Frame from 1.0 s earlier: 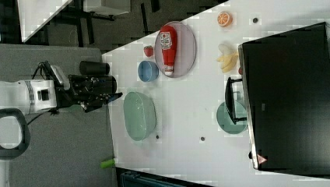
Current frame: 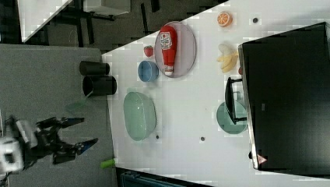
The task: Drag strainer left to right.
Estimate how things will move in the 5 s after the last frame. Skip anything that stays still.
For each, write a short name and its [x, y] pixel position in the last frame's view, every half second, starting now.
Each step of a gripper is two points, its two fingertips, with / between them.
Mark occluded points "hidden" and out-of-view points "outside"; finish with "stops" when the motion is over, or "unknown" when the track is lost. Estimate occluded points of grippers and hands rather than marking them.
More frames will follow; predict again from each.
green oval strainer: [140, 116] [140, 116] [140, 116] [140, 116] [141, 116] [144, 116] [151, 115] [158, 113] [174, 111] [184, 109] [187, 109]
black robot gripper: [84, 120]/[98, 139] [101, 118]/[111, 136] [119, 117]/[124, 134] [135, 116]/[137, 134] [140, 111]/[143, 131] [147, 106]/[149, 128] [155, 104]/[157, 126] [162, 101]/[164, 124] [181, 97]/[182, 122] [190, 96]/[192, 120] [188, 97]/[194, 119]

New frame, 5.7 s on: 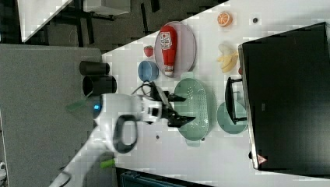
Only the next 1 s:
black robot gripper: [186, 99]/[195, 118] [135, 106]/[147, 129] [105, 111]/[119, 135]

